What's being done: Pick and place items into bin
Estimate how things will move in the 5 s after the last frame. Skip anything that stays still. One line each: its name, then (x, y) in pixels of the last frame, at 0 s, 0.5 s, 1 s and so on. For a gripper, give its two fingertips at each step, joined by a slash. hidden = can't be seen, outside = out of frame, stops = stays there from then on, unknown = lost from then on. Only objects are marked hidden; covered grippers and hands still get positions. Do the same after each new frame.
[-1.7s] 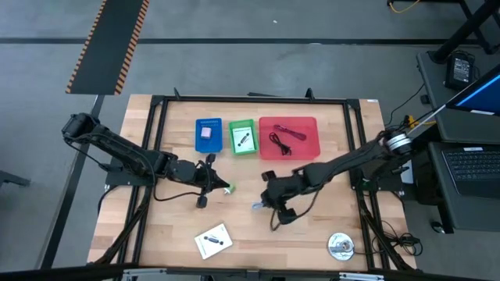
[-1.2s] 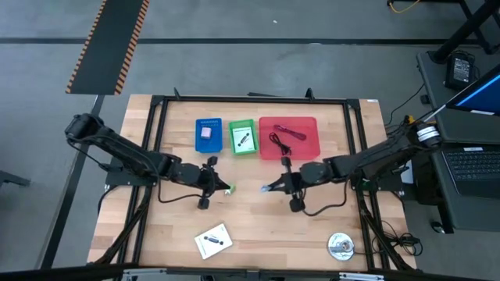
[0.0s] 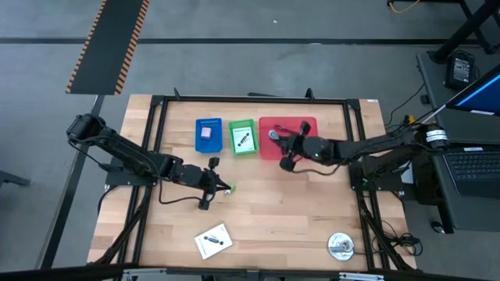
light blue coiled cable: (275, 137) (285, 129) (288, 135) (289, 140) hidden hidden (291, 143) stops
robot's left gripper: (231, 188)/(231, 188) (231, 188)/(231, 188) (231, 187)/(231, 187) (231, 187)/(231, 187) (231, 187)/(231, 187) (232, 184)/(232, 184) (232, 183)/(232, 183) (232, 178)/(232, 183) (231, 171)/(232, 182) (228, 169)/(231, 178) (229, 175)/(234, 184)
robot's right gripper: (277, 139)/(277, 139) (290, 131)/(290, 131) (291, 137)/(291, 137) (290, 141)/(291, 138) (287, 142)/(288, 139) (269, 144)/(270, 141) (260, 164)/(260, 163) (261, 172)/(261, 171) (262, 172)/(262, 172) (262, 176)/(262, 176) (264, 177)/(264, 177)

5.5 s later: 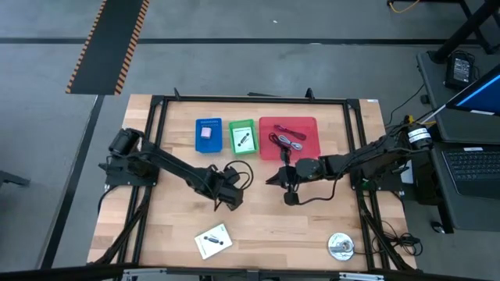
green charger plug: hidden hidden hidden hidden hidden hidden (223, 182) (223, 168) (220, 144) (213, 131) (213, 135)
robot's left gripper: (228, 182)/(234, 190) (228, 185)/(234, 192) (229, 183)/(235, 191) (229, 188)/(232, 194) (229, 190)/(231, 196) (226, 183)/(227, 190) (224, 179)/(224, 186) (224, 167)/(224, 174) (219, 139)/(221, 145) (210, 128)/(213, 132) (210, 132)/(214, 136)
robot's right gripper: (267, 183)/(267, 183) (266, 186)/(266, 186) (266, 186)/(266, 186) (266, 186)/(266, 186) (266, 186)/(266, 186) (266, 186)/(266, 186) (266, 186)/(266, 186) (264, 174)/(264, 174) (263, 159)/(263, 159) (265, 149)/(265, 149) (264, 145)/(264, 145)

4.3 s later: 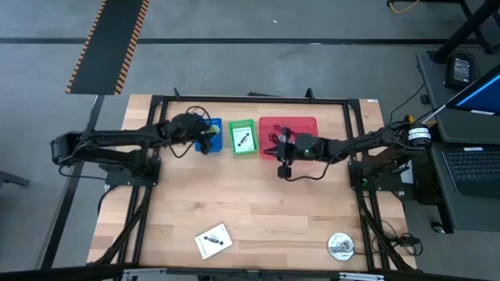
robot's left gripper: (213, 128)/(216, 133) (209, 130)/(212, 134) (210, 135)/(216, 139) (214, 136)/(218, 141) (223, 154)/(223, 156) (224, 191)/(224, 192) (212, 219)/(212, 219) (197, 234)/(197, 234) (197, 244)/(197, 244) (197, 240)/(197, 240) (197, 239)/(197, 239)
robot's right gripper: (264, 152)/(264, 152) (264, 146)/(264, 146) (264, 145)/(264, 145) (264, 145)/(264, 145) (264, 146)/(264, 146) (261, 171)/(261, 171) (253, 198)/(253, 198) (240, 221)/(240, 221) (245, 230)/(245, 230) stops

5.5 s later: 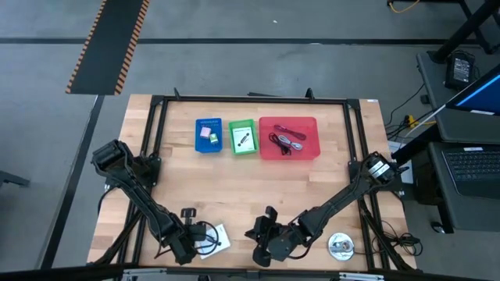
flat white product box: (212, 241) (212, 241) (212, 241) (212, 241) (212, 241) (212, 241) (212, 241) (212, 241) (212, 242) (212, 243) (218, 226)
robot's right gripper: (246, 233)/(246, 233) (239, 245)/(240, 241) (235, 243)/(239, 236) (231, 241)/(234, 235) (229, 240)/(233, 234) (224, 242)/(228, 236) (226, 239)/(231, 234) (223, 243)/(227, 238) (224, 240)/(225, 240) (224, 241)/(224, 241) (229, 226)/(229, 226)

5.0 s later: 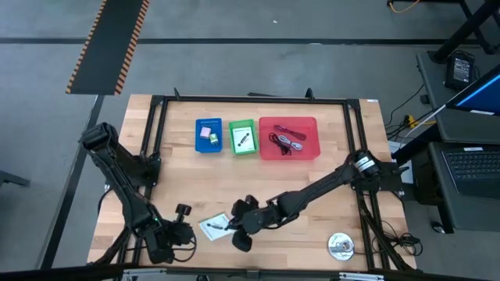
flat white product box: (218, 226) (223, 199) (233, 166) (241, 149) (245, 138) stops
robot's left gripper: (193, 237)/(193, 237) (199, 228)/(199, 228) (208, 209)/(208, 209) (214, 194)/(214, 194) (220, 180)/(220, 181) (222, 175)/(222, 175) (222, 176)/(222, 176) (222, 176)/(222, 176) (222, 176)/(222, 176) (222, 176)/(222, 176) (222, 180)/(222, 180)
robot's right gripper: (229, 226)/(229, 226) (236, 199)/(236, 199) (245, 168)/(245, 167) (253, 137)/(253, 137) (255, 128)/(255, 128) (253, 130)/(253, 130) (253, 127)/(253, 127) (254, 126)/(253, 124) (254, 129)/(253, 124) (251, 136)/(251, 131) (250, 140)/(250, 136)

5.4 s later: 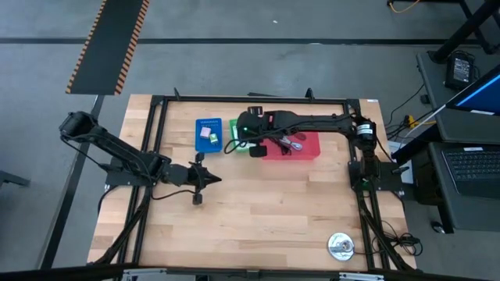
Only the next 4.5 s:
robot's left gripper: (222, 180)/(222, 180) (211, 173)/(211, 173) (203, 167)/(203, 167) (196, 165)/(196, 165) (197, 163)/(197, 163) (199, 156)/(199, 156) (198, 142)/(198, 143) stops
robot's right gripper: (249, 135)/(248, 130) (251, 142)/(251, 142) (257, 159)/(257, 159) (271, 157)/(271, 157) (276, 156)/(276, 156) (282, 154)/(282, 154) (293, 154)/(293, 154) (302, 156)/(302, 156) stops

